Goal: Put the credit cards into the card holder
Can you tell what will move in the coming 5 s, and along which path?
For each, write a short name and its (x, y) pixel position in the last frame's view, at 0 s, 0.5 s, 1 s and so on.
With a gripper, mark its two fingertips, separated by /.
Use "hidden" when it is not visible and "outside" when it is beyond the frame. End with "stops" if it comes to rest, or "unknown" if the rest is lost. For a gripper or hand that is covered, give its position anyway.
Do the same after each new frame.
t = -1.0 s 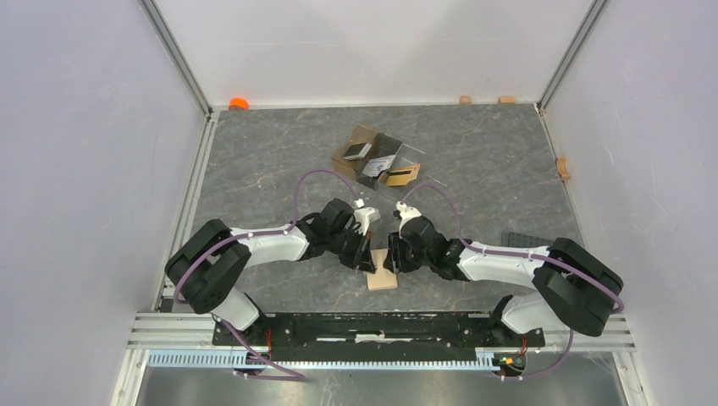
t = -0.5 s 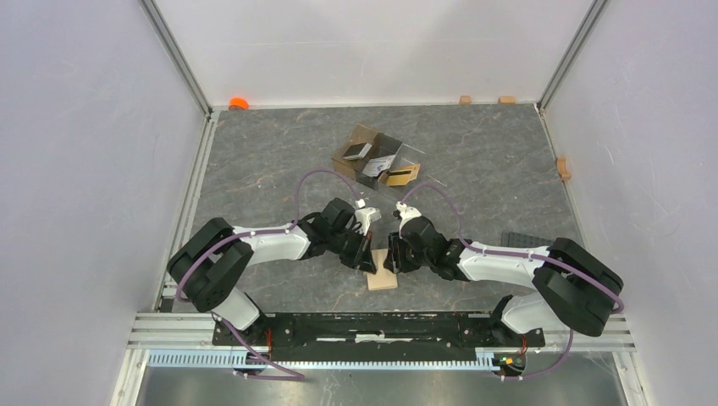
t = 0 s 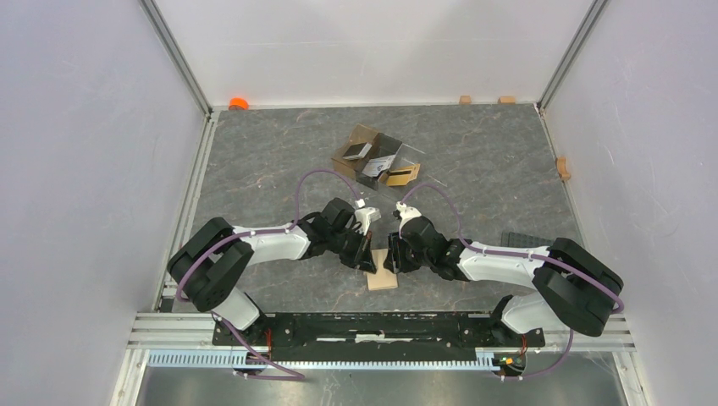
robot's right gripper: (386, 264)/(393, 262) (386, 264)/(393, 262) (386, 264)/(393, 262) (386, 264)/(393, 262) (386, 264)/(393, 262) (386, 264)/(393, 262) (386, 264)/(393, 262) (386, 264)/(393, 262) (386, 265)/(394, 262) (392, 267)/(400, 265) (399, 270)/(408, 267)

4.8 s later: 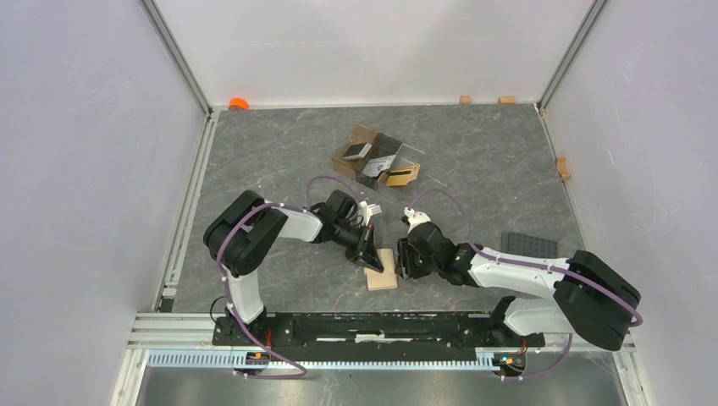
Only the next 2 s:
tan card holder: (380, 269) (371, 252) stops
robot's left gripper: (380, 270)/(380, 270) (373, 251)/(375, 251) (372, 224)/(382, 224) (307, 210)/(334, 206) (251, 204)/(284, 200)
robot's right gripper: (397, 269)/(405, 267) (407, 271)/(417, 268) (407, 260)/(420, 255) (432, 233)/(458, 229) (471, 208)/(502, 208)

